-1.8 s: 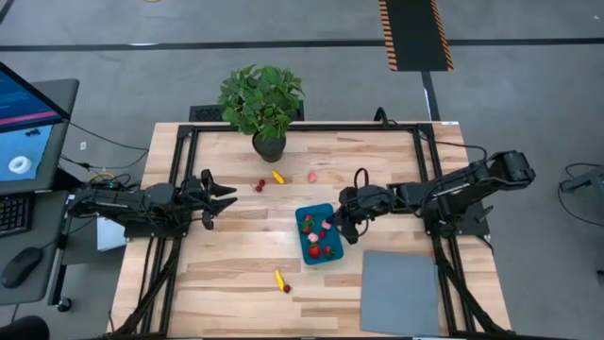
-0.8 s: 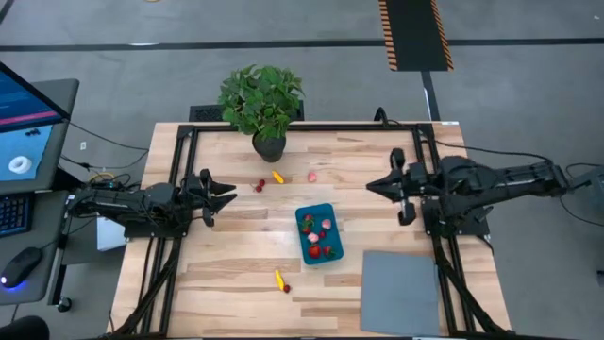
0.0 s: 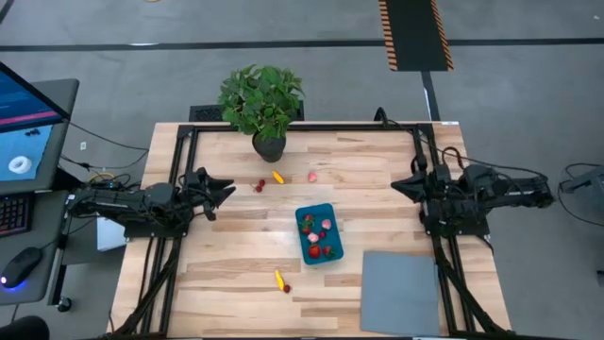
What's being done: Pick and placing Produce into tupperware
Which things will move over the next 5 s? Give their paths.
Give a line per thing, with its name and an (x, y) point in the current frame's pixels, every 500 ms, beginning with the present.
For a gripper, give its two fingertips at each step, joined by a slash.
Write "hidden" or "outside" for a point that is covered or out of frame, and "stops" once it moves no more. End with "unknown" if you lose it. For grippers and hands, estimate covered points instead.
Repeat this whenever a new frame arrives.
yellow toy banana: (279, 280) (279, 280) (279, 280) (279, 280) (279, 280) (279, 280) (279, 280) (280, 278) (283, 271) (287, 264) (282, 245)
dark red cherry: (287, 288) (287, 288) (287, 288) (287, 288) (287, 288) (287, 288) (287, 288) (288, 287) (294, 281) (300, 275) (303, 273)
robot's left gripper: (234, 181)/(236, 188) (237, 189)/(238, 195) (245, 207)/(245, 214) (253, 220)/(252, 229) (274, 245)/(270, 254) (279, 262)/(274, 270) (276, 275)/(270, 282) (279, 274)/(273, 281) (280, 274)/(278, 278) (284, 266)/(283, 268) (283, 246)/(283, 247)
robot's right gripper: (392, 185)/(392, 184) (381, 196)/(381, 195) (376, 201)/(376, 199) stops

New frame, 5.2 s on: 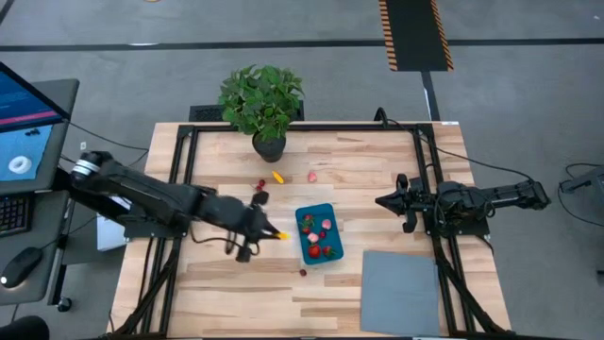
yellow toy banana: (278, 235) (239, 199) (225, 189) (225, 185) (226, 187) (227, 187) (223, 178) (224, 176) (241, 187) (262, 200) (286, 215)
robot's left gripper: (280, 234)/(280, 236) (241, 192)/(241, 195) (224, 188)/(224, 190) (228, 185)/(228, 186) (228, 189)/(228, 189) (230, 190)/(230, 191) (226, 178)/(227, 180) (227, 175)/(228, 176) (244, 188)/(244, 189) (262, 201)/(263, 203) (289, 216)/(289, 218)

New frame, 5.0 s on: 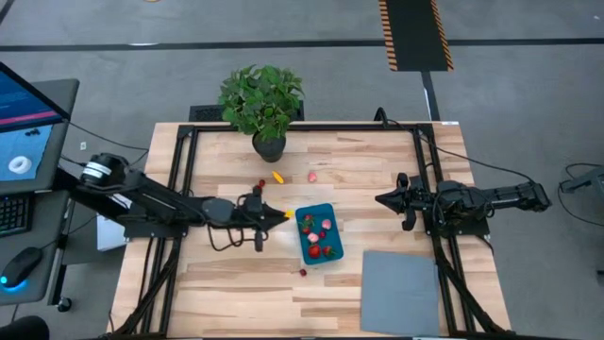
yellow toy banana: (286, 215) (314, 228) stops
robot's left gripper: (289, 216)/(289, 218) (314, 229)/(314, 231) (315, 221)/(316, 227) (319, 226)/(317, 236) (301, 198)/(300, 207) (267, 187)/(266, 197) (242, 183)/(242, 192) (238, 188)/(237, 197) (241, 192)/(241, 201) stops
robot's right gripper: (376, 199)/(375, 198) (376, 199)/(375, 198) (376, 199)/(375, 198) (376, 197)/(376, 196) (377, 187)/(377, 186) (350, 192)/(350, 186) (320, 177)/(325, 163) (306, 176)/(310, 163) (307, 174)/(313, 164) (309, 172)/(317, 164) (308, 177)/(316, 173)

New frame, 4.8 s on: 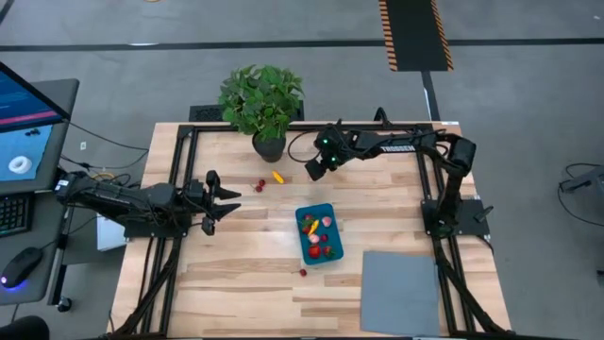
pink toy peach: (311, 177) (311, 177) hidden hidden (296, 174) (287, 178) (287, 178) (287, 178) (287, 178) hidden (287, 178)
robot's right gripper: (309, 173)/(318, 168) (311, 178)/(320, 175) (310, 179)/(319, 177) (310, 183)/(320, 181) (304, 178)/(314, 177) (289, 180)/(296, 173) (290, 175)/(298, 168) (283, 179)/(290, 173) (285, 196)/(291, 188) (280, 216)/(282, 203) (292, 252)/(290, 236)

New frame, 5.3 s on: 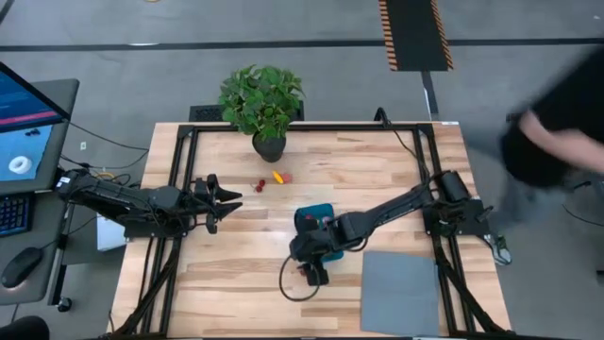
yellow toy banana: hidden (314, 225) (314, 225) (314, 225) (314, 225) (314, 225) (313, 225) (313, 225) (317, 223) (327, 217) hidden
dark red cherry: (303, 273) hidden hidden hidden hidden hidden hidden hidden hidden (376, 231) (376, 231)
teal tupperware container: (319, 233) (321, 230) (321, 230) (321, 230) (321, 230) (321, 230) (321, 230) (321, 230) (323, 226) (330, 219) (331, 217)
robot's right gripper: (299, 267)/(296, 251) (301, 285)/(297, 269) (297, 279)/(294, 267) (297, 276)/(295, 268) (297, 278)/(295, 266) (299, 277)/(297, 266) (299, 276)/(297, 264) (298, 278)/(296, 267) (302, 283)/(300, 273) (296, 275)/(294, 264) (283, 238)/(282, 228)

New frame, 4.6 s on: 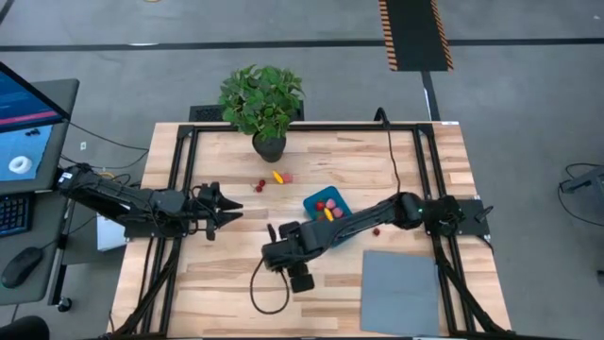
robot's left gripper: (243, 206)/(243, 213) (243, 202)/(243, 209) (243, 202)/(242, 209) (243, 201)/(242, 208) (242, 199)/(242, 207) (241, 190)/(242, 198) (247, 184)/(248, 191) (255, 177)/(258, 184) (252, 176)/(255, 183) (249, 179)/(251, 186) (251, 180)/(251, 188)
robot's right gripper: (294, 269)/(291, 258) (288, 229)/(287, 219) (315, 196)/(314, 186) (362, 181)/(364, 173) (372, 195)/(372, 188) (370, 201)/(370, 194) (372, 204)/(372, 198) (370, 211)/(370, 205) stops

